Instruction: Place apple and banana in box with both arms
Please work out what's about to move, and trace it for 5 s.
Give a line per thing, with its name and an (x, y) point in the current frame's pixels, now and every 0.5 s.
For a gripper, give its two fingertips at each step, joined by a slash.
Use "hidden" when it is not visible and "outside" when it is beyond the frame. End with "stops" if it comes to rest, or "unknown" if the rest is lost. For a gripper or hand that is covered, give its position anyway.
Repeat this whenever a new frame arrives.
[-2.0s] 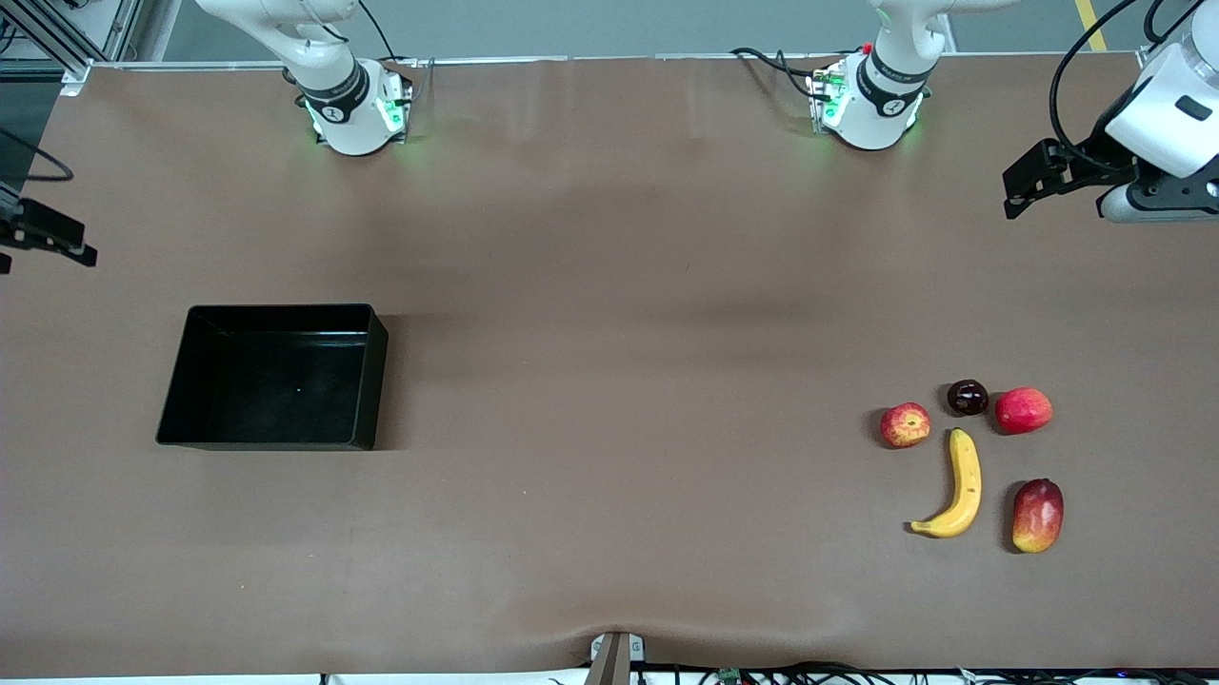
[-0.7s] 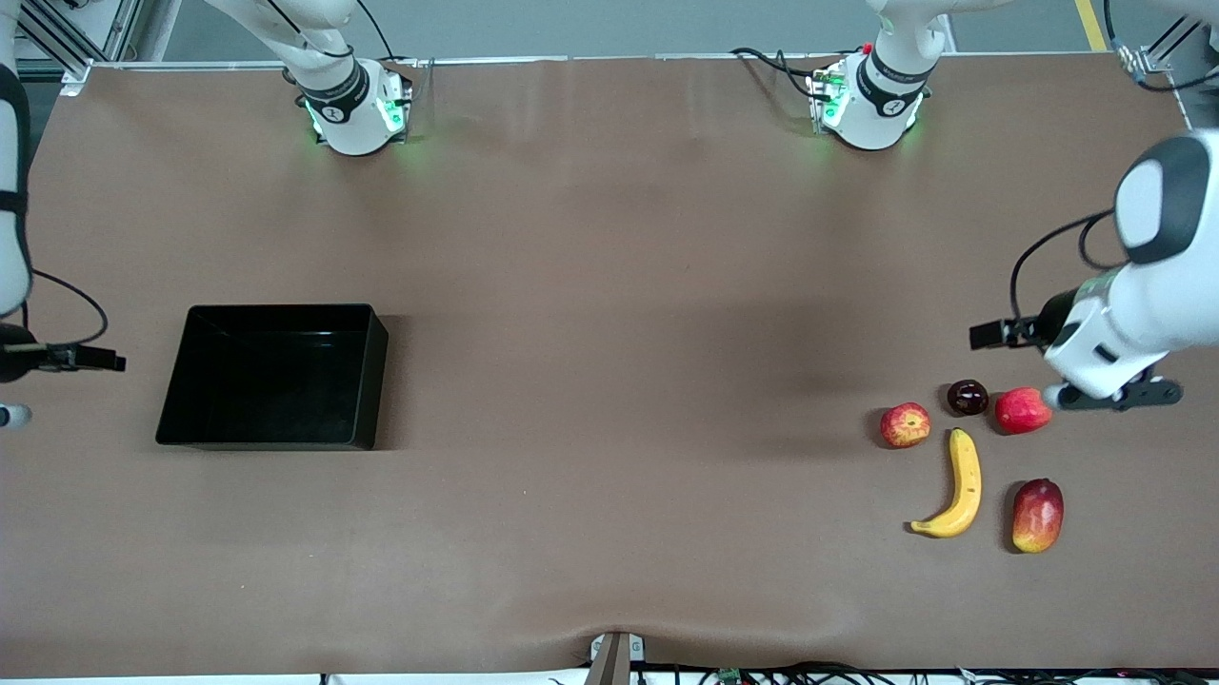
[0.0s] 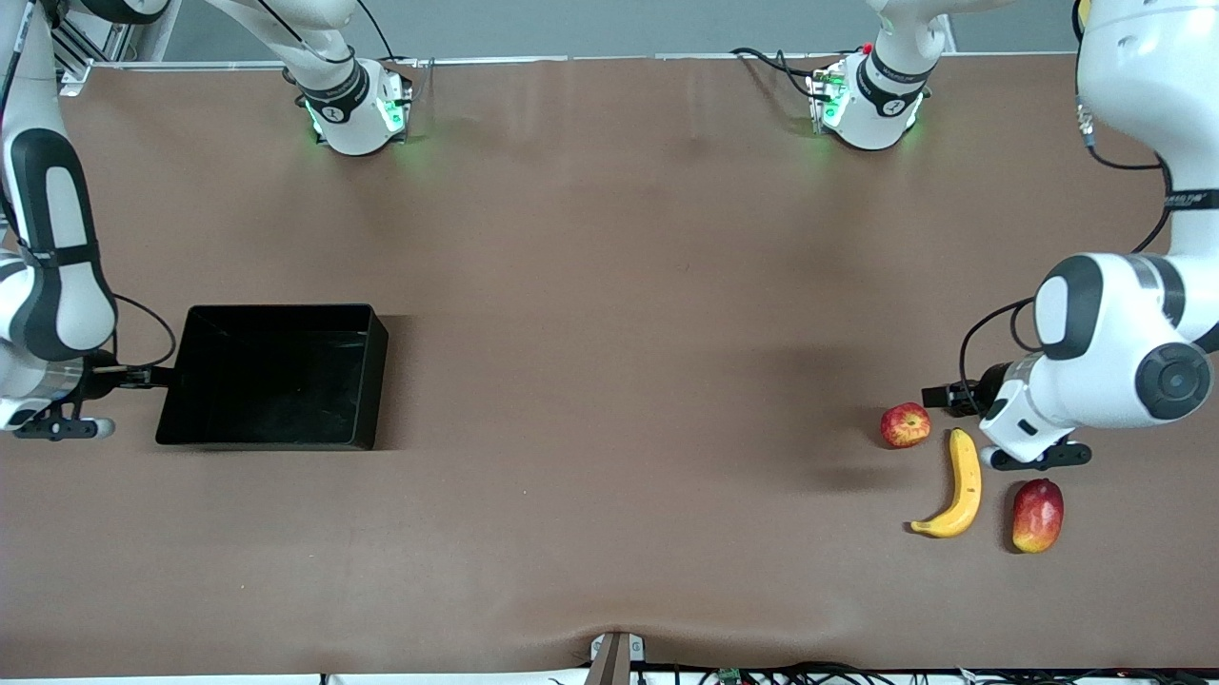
black box: (272, 377) (272, 377) (280, 375) (336, 376) (449, 378) (563, 360) (595, 359) (623, 358) (634, 358) stops
red-yellow apple: (905, 424) (905, 424) (905, 424) (905, 424) (903, 425) (897, 426) (842, 388) (785, 349) hidden hidden hidden
robot's left gripper: (927, 399)/(983, 394) (910, 423)/(962, 417) (898, 438)/(947, 430) (891, 435)/(939, 426) (890, 432)/(924, 426) (885, 435)/(919, 428) (854, 401)/(891, 393) (779, 361)/(819, 354) (682, 319)/(722, 314) (645, 336)/(681, 329) (643, 333)/(681, 325)
robot's right gripper: (138, 383)/(186, 382) (172, 380)/(191, 379) (180, 378)/(183, 378) (226, 382)/(228, 381) (360, 378)/(363, 378) (463, 367)/(466, 367) (525, 367)/(528, 367) (523, 369)/(547, 370) (384, 397)/(441, 405) (208, 370)/(266, 389) (84, 319)/(149, 336)

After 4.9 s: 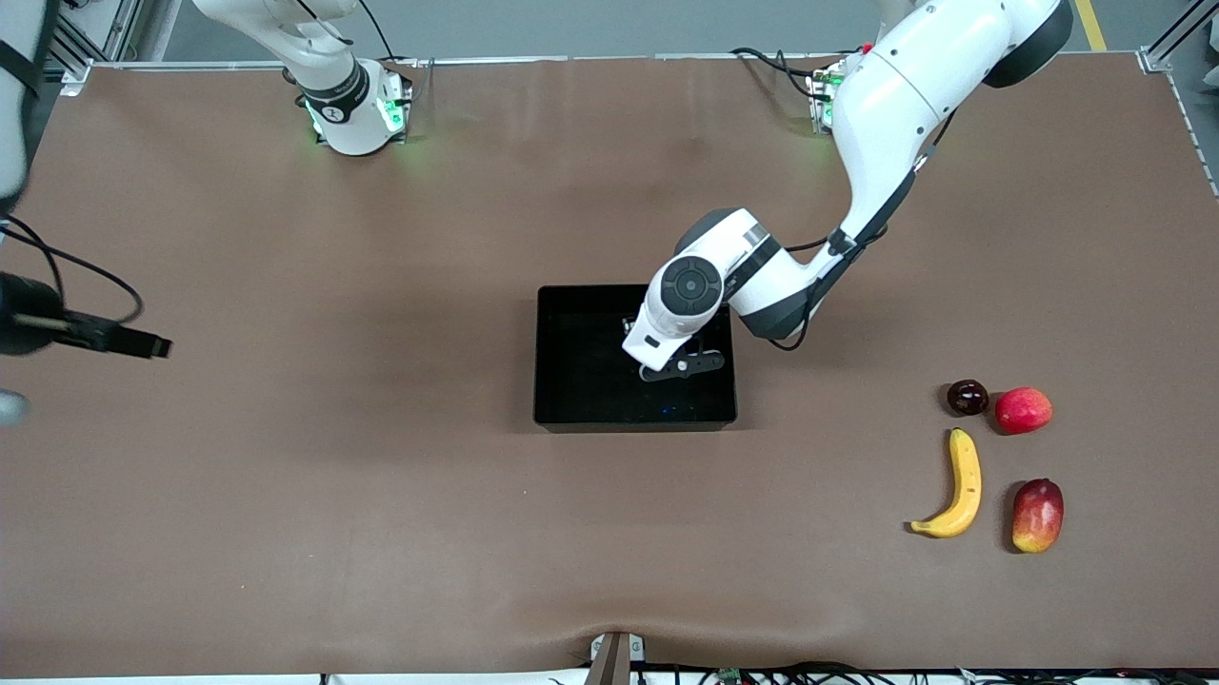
yellow banana: (958, 489) (958, 489) (958, 489) (958, 489) (958, 489) (958, 489) (954, 487) (946, 488) (899, 474) (768, 411) (663, 351)
robot's left gripper: (642, 331)/(677, 324) (637, 337)/(687, 327) (713, 374)/(770, 361) (831, 435)/(888, 434) (918, 463)/(978, 467) (935, 471)/(988, 473) (946, 469)/(978, 472) (954, 474)/(975, 478) (909, 462)/(932, 468) (769, 388)/(792, 389) (652, 322)/(673, 319)
robot's right gripper: (102, 331)/(166, 348) (54, 271)/(122, 287) (55, 258)/(127, 264) (56, 242)/(129, 246) (58, 253)/(130, 259) stops

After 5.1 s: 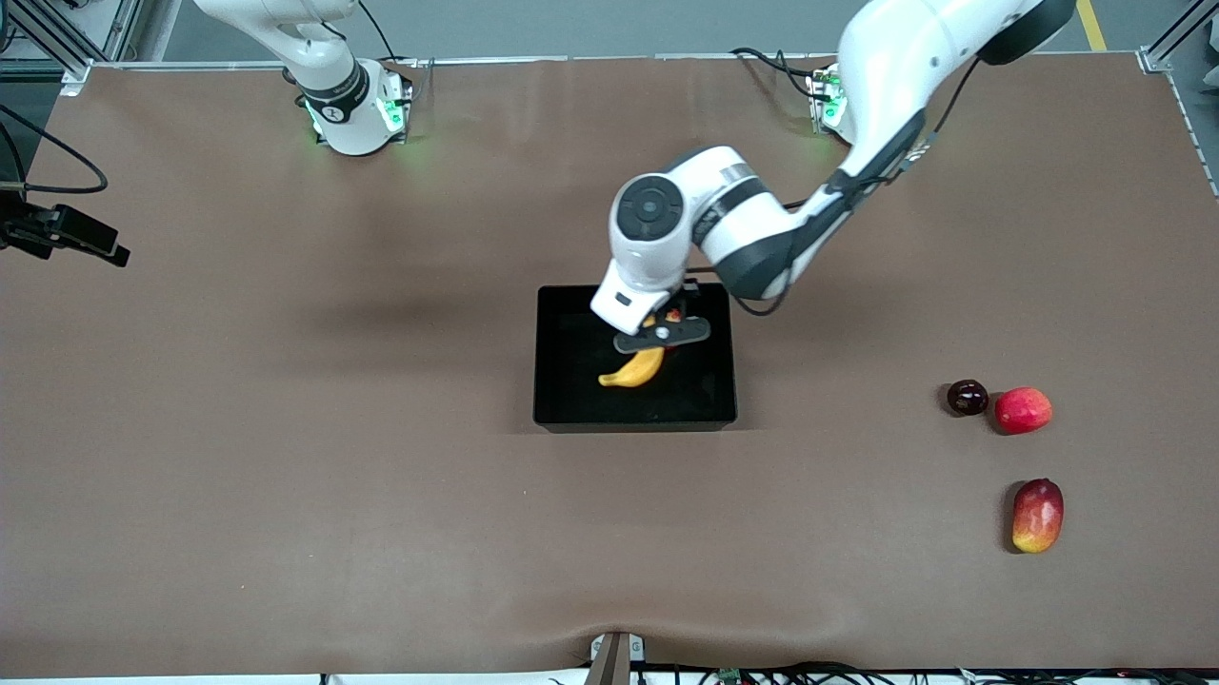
yellow banana: (644, 339) (619, 350) (610, 355) stops
robot's left gripper: (640, 316)/(660, 313) (612, 330)/(631, 326) (604, 337)/(622, 332) (596, 340)/(626, 333) (634, 355)/(690, 338) (766, 335)/(835, 313) (830, 314)/(904, 293) (871, 285)/(949, 266) (960, 282)/(1042, 266) (1029, 267)/(1112, 256) (1028, 248)/(1112, 241)

